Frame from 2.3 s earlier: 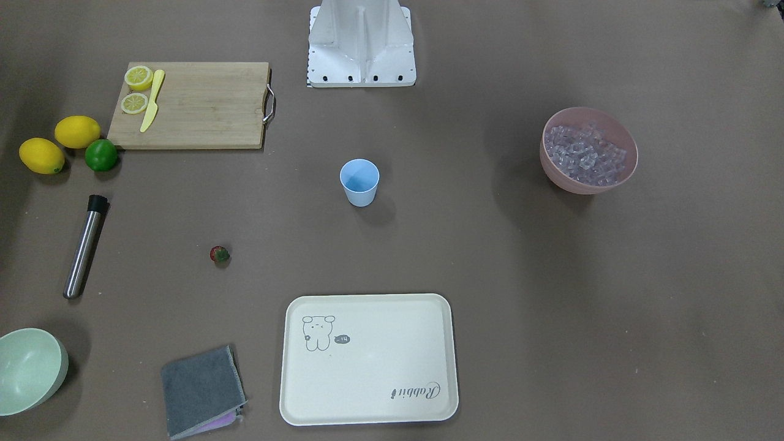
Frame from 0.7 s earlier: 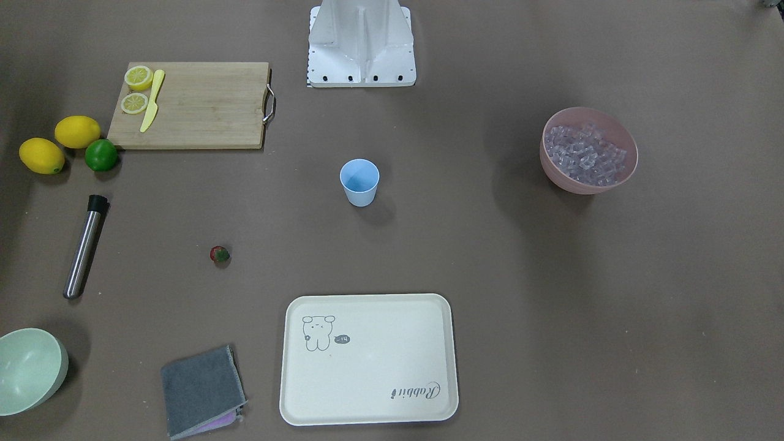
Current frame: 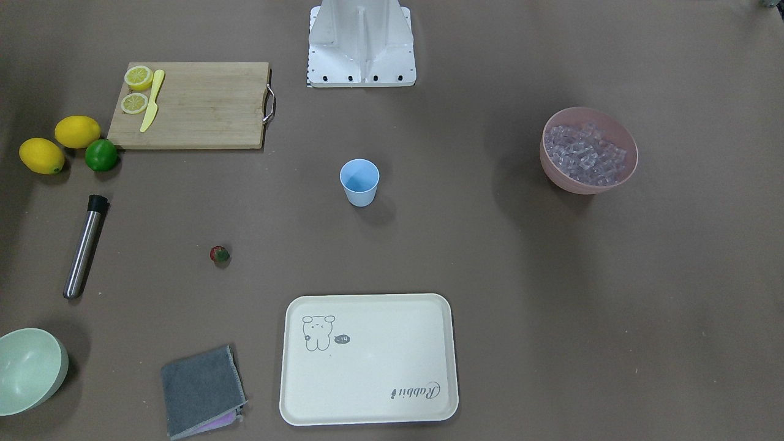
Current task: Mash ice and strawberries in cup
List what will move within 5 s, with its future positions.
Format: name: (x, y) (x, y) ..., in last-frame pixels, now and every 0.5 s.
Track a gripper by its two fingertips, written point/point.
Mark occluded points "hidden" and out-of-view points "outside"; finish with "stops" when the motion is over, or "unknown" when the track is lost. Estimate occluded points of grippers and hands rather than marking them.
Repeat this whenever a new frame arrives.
robot's left gripper: outside outside outside outside outside outside outside outside/(783, 159) (736, 138)/(691, 137) (660, 135)/(618, 137) (624, 142)/(585, 143)

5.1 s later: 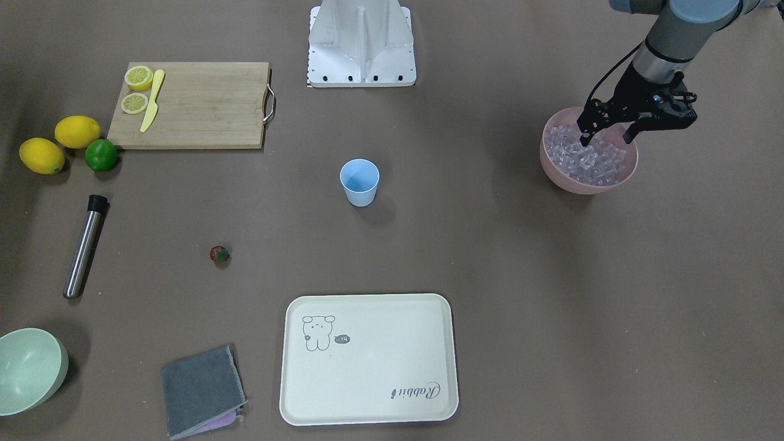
clear ice cube: (587, 158) (587, 158) (587, 158) (587, 158) (587, 158) (587, 158) (587, 158) (587, 157) (588, 154) (598, 151) (602, 147)
robot's left gripper: (621, 144)/(582, 146) (611, 157)/(574, 159) (605, 160)/(570, 163) (606, 156)/(571, 159) (607, 151)/(572, 155) (599, 150)/(566, 154) (598, 151)/(568, 155) (596, 153)/(571, 157) (588, 155)/(577, 157) (597, 156)/(585, 157) (609, 147)/(597, 148)

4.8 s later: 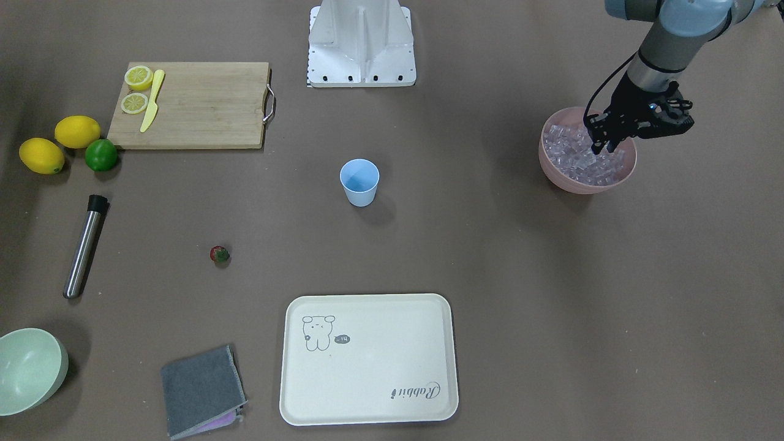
clear ice cube: (604, 149) (598, 144) (501, 146) (425, 152) (390, 159) (362, 167) (361, 175) (360, 183) (359, 190) stops
robot's left gripper: (606, 151)/(594, 152) (590, 146)/(578, 147) (492, 149)/(480, 149) (415, 160)/(403, 159) (382, 168)/(370, 167) (366, 174)/(354, 173) (370, 171)/(344, 169) (414, 151)/(372, 146) (496, 145)/(449, 136) (582, 155)/(534, 140) (605, 173)/(559, 155)

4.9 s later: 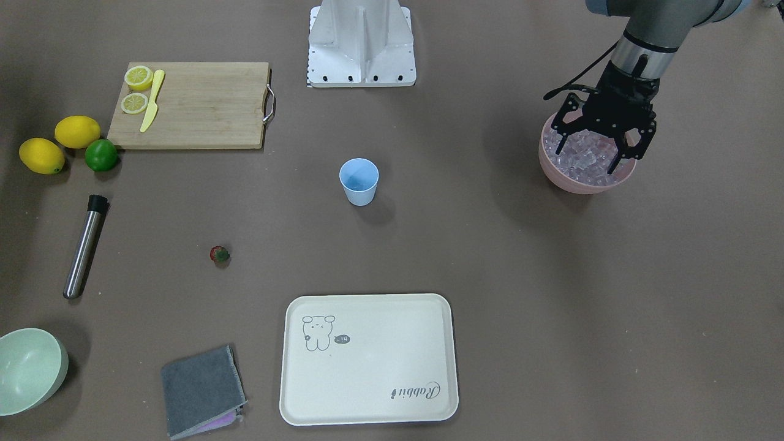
clear ice cube: (586, 163) (586, 163) (586, 163) (586, 163) (586, 163) (586, 163) (586, 163) (590, 162) (599, 161) (568, 166) (502, 175)
robot's left gripper: (603, 173)/(557, 155) (613, 171)/(569, 153) (615, 177)/(573, 161) (610, 172)/(570, 156) (607, 169)/(571, 155) (603, 168)/(572, 156) (596, 167)/(571, 156) (588, 165)/(578, 161) (596, 161)/(586, 157) (602, 162)/(592, 158) (541, 192)/(530, 188)

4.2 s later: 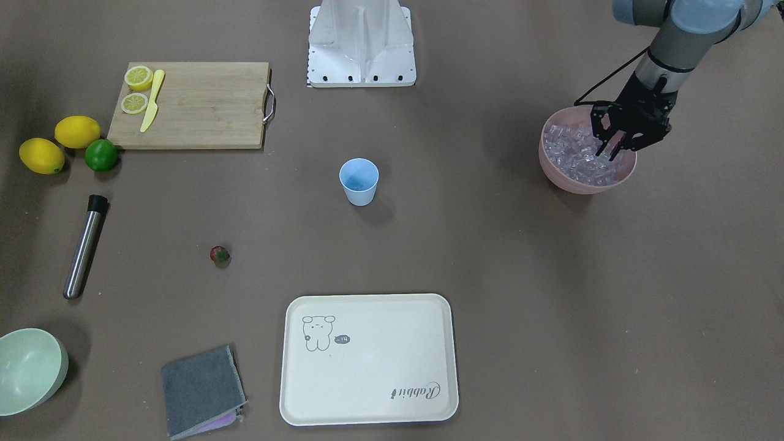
clear ice cube: (603, 160) (537, 170) (471, 180) (412, 186) (390, 177) (367, 169) (361, 173) (364, 184) stops
robot's left gripper: (605, 160)/(595, 156) (579, 175)/(569, 171) (502, 194)/(491, 190) (412, 180)/(401, 177) (378, 161)/(368, 157) (366, 163)/(356, 160) (369, 163)/(348, 157) (402, 167)/(359, 156) (519, 168)/(473, 156) (609, 139)/(563, 136) (632, 153)/(591, 157)

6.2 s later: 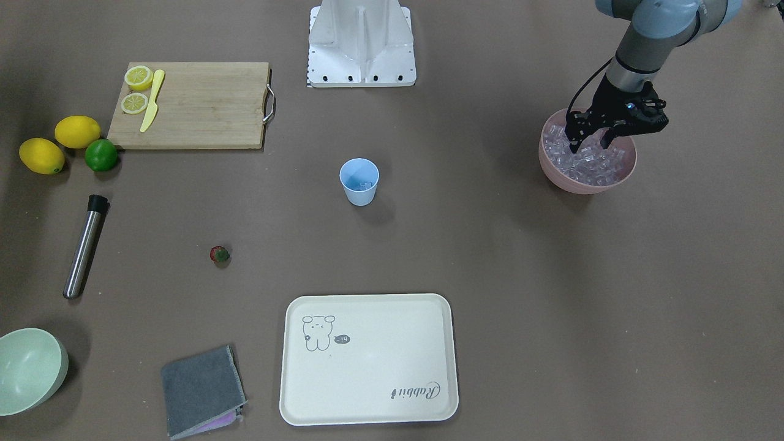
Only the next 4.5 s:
clear ice cube: (588, 156) (588, 156) (588, 156) (588, 156) (588, 156) (598, 154) (594, 151) (569, 150) (480, 160) (390, 169)
robot's left gripper: (601, 149)/(570, 152) (601, 150)/(578, 153) (598, 151)/(577, 154) (594, 152)/(575, 154) (590, 153)/(578, 154) (598, 154)/(588, 155) (617, 152)/(607, 153) (569, 149)/(559, 148) (457, 153)/(446, 150) (395, 166)/(384, 164)

